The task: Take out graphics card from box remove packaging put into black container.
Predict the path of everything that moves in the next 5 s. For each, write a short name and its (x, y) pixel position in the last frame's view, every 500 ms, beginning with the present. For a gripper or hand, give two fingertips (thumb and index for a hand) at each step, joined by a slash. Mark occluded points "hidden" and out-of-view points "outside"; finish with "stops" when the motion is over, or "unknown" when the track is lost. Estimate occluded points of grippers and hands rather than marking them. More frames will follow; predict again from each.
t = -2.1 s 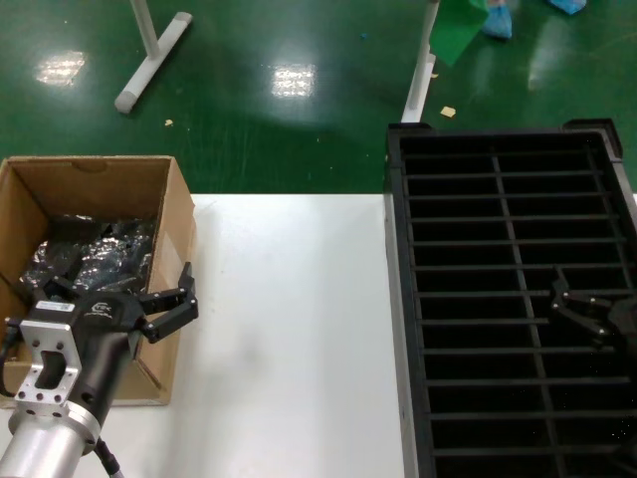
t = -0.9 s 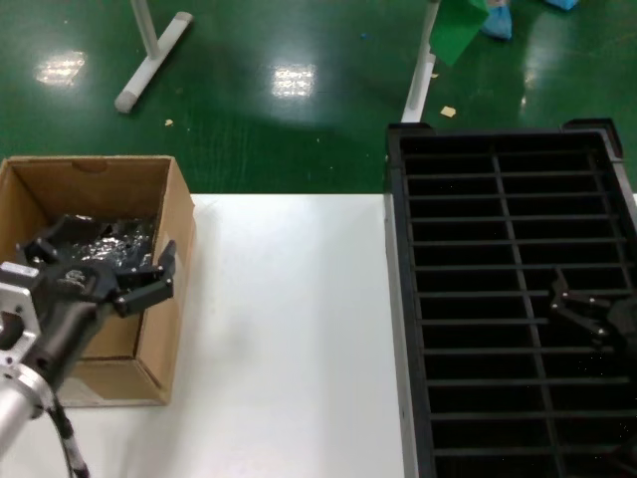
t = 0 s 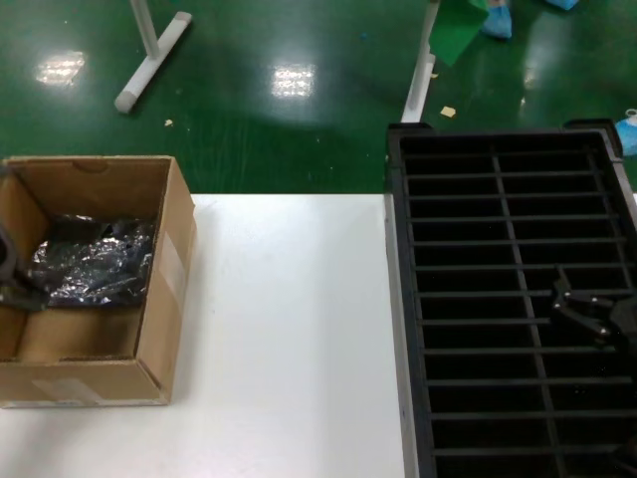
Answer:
human hand: outside outside outside outside outside outside (500, 132)/(509, 159) (494, 131)/(502, 157) (416, 109)/(423, 129) (242, 58)/(250, 70) (181, 51)/(169, 62)
robot's left gripper: (20, 175)/(68, 267) (50, 217)/(70, 309) (69, 219)/(79, 306) (81, 226)/(89, 311) (83, 215)/(93, 297) (81, 206)/(93, 286) (83, 215)/(94, 287) (88, 225)/(96, 279) (92, 244)/(96, 267) (89, 255)/(90, 263) (85, 246)/(85, 250)

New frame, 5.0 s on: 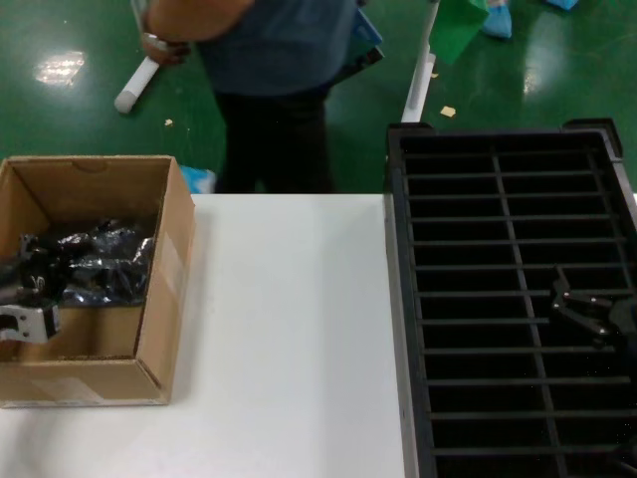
grey anti-static bag: (90, 262) (83, 245) (80, 206) (85, 187) (126, 207) (187, 262) (246, 305) (284, 310) (292, 322) (287, 350) (290, 369)
graphics card: (83, 264) (76, 247) (68, 210) (67, 195) (106, 217) (167, 273) (226, 310) (263, 315) (271, 327) (264, 354) (267, 373)
human hand: (187, 50)/(175, 62) (100, 63)/(82, 72) (41, 65)/(21, 76) outside outside outside outside outside outside outside outside
robot's left gripper: (85, 247)/(86, 252) (78, 223)/(79, 229) (58, 179)/(59, 185) (42, 167)/(43, 174) (77, 181)/(77, 189) (153, 250)/(152, 258) (226, 283)/(225, 291) (267, 290)/(266, 298) (279, 297)/(278, 306) (264, 338)/(262, 347) (268, 346)/(266, 355)
robot's right gripper: (564, 275)/outside (564, 275)/outside (564, 275)/outside (564, 275)/outside (564, 275)/outside (564, 275)/outside (567, 273)/outside (541, 302)/(633, 261) (486, 384)/(539, 314) (456, 388)/(476, 351) (433, 377)/(440, 363)

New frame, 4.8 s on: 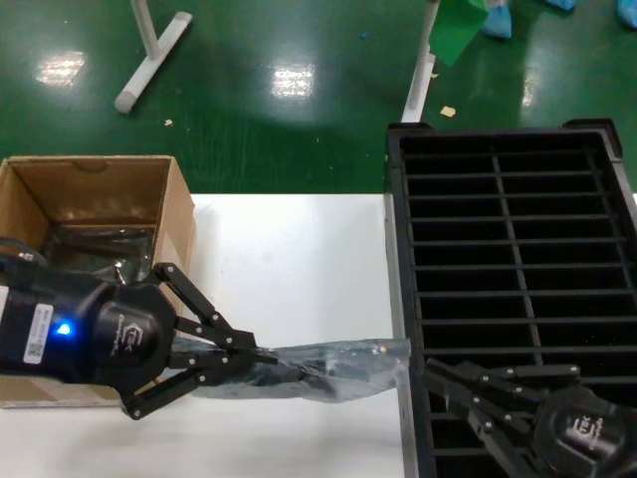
grey anti-static bag: (287, 370) (297, 367) (322, 357) (360, 365) (363, 375) (366, 385) (370, 395) (376, 402) (383, 409) (386, 412) (377, 414)
graphics card: (264, 373) (275, 371) (298, 358) (332, 360) (333, 369) (333, 379) (334, 387) (339, 392) (343, 396) (351, 403) (355, 408)
robot's left gripper: (267, 348)/(265, 357) (279, 346)/(278, 356) (302, 334)/(301, 343) (335, 335)/(334, 344) (324, 346)/(322, 356) (326, 356)/(325, 365) (337, 366)/(336, 376) (335, 372)/(333, 382) (350, 375)/(349, 385) (350, 374)/(348, 384) (365, 364)/(364, 374)
robot's right gripper: (439, 381)/(449, 362) (423, 370)/(427, 362) (420, 367)/(423, 360) (423, 368)/(427, 361) (420, 372)/(423, 365) (416, 390)/(419, 383) (415, 406)/(420, 394) (405, 429)/(422, 387) (409, 443)/(434, 381) (416, 427)/(434, 382) (426, 407)/(432, 393)

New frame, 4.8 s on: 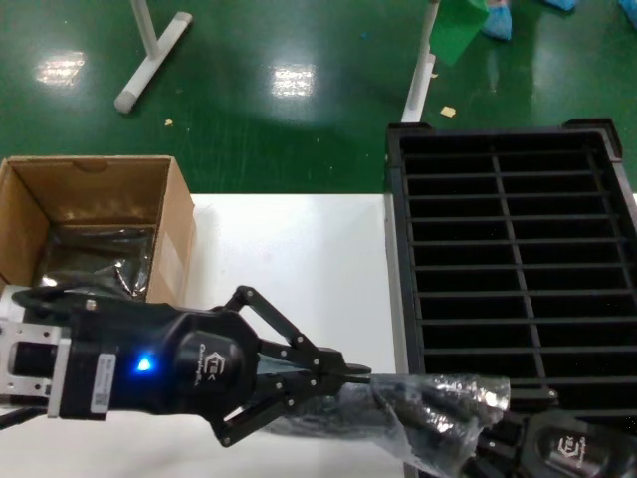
grey anti-static bag: (388, 414) (360, 413) (332, 412) (304, 410) (230, 387) (177, 372) (173, 364) (180, 358) (172, 351) stops
graphics card: (356, 406) (352, 411) (348, 416) (343, 420) (370, 390) (402, 362) (473, 346) (553, 331) (606, 346) (622, 352) (622, 352)
robot's left gripper: (359, 367)/(358, 377) (361, 362)/(360, 372) (321, 362)/(320, 371) (281, 368)/(279, 377) (207, 361)/(206, 369) (146, 354)/(145, 363) (151, 343)/(150, 351) (152, 339)/(152, 347) (140, 334)/(139, 341) (142, 333)/(142, 340) (145, 326)/(145, 333)
robot's right gripper: (420, 415)/(430, 389) (433, 401)/(438, 389) (440, 402)/(445, 390) (436, 398)/(440, 387) (445, 372)/(450, 361) (476, 341)/(481, 330) (545, 317)/(551, 304) (607, 305)/(610, 290) outside outside outside

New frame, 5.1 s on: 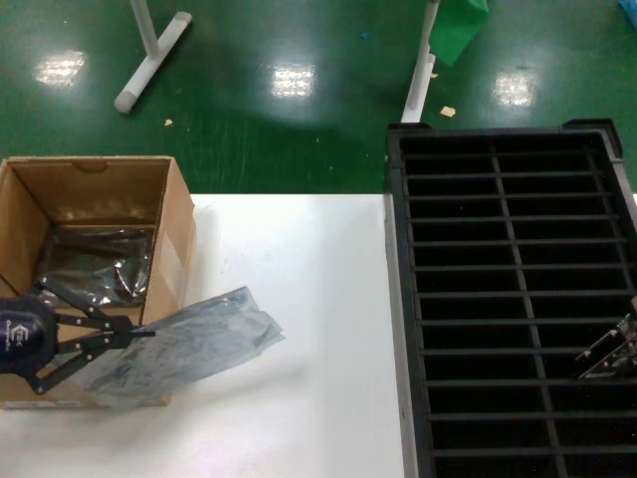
grey anti-static bag: (170, 351) (167, 351) (173, 354) (172, 358) (170, 362) (169, 369) (168, 379) (167, 389) (167, 393) (168, 378) (170, 377)
graphics card: (621, 351) (623, 343) (622, 349) (618, 356) (614, 363) (611, 365) (609, 362) (607, 359) (608, 355) (619, 357) (623, 359)
robot's left gripper: (144, 325)/(144, 332) (144, 326)/(144, 333) (150, 327)/(150, 334) (149, 330)/(149, 337) (150, 334)/(150, 341) (143, 340)/(143, 347) (135, 346)/(135, 352) (139, 350)/(139, 357) (142, 352)/(142, 359) (149, 351)/(149, 358) (151, 347)/(151, 354)
robot's right gripper: outside outside outside outside outside/(635, 343) (607, 369)/(605, 356) (602, 361)/(599, 348) (606, 353)/(604, 341) (607, 346)/(605, 333) (612, 350)/(609, 319) (623, 355)/(618, 291)

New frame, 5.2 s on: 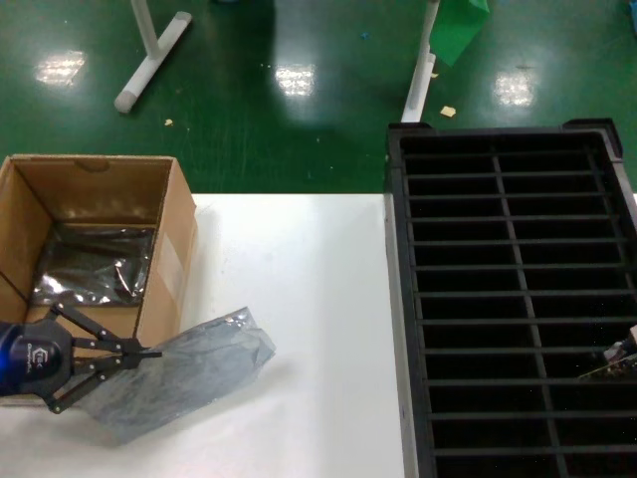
grey anti-static bag: (171, 376) (169, 377) (166, 382) (167, 383) (165, 385) (156, 390) (150, 396) (142, 399) (139, 399) stops
graphics card: (625, 360) (625, 360) (625, 360) (621, 360) (611, 363) (605, 363) (602, 359) (595, 362) (588, 365) (582, 366) (576, 366)
robot's left gripper: (152, 347)/(152, 354) (150, 351)/(150, 358) (145, 363)/(145, 370) (145, 366)/(145, 372) (144, 367)/(144, 374) (135, 373)/(135, 380) (127, 381)/(127, 388) (119, 386)/(119, 393) (113, 388)/(113, 395) (115, 391)/(115, 398) (117, 382)/(117, 388)
robot's right gripper: (635, 362)/(629, 277) outside outside outside (629, 358)/(627, 342) (606, 356)/(604, 340) (594, 356)/(591, 341) (583, 359)/(580, 344) (584, 356)/(581, 340) (586, 348)/(582, 315) (559, 302)/(575, 240)

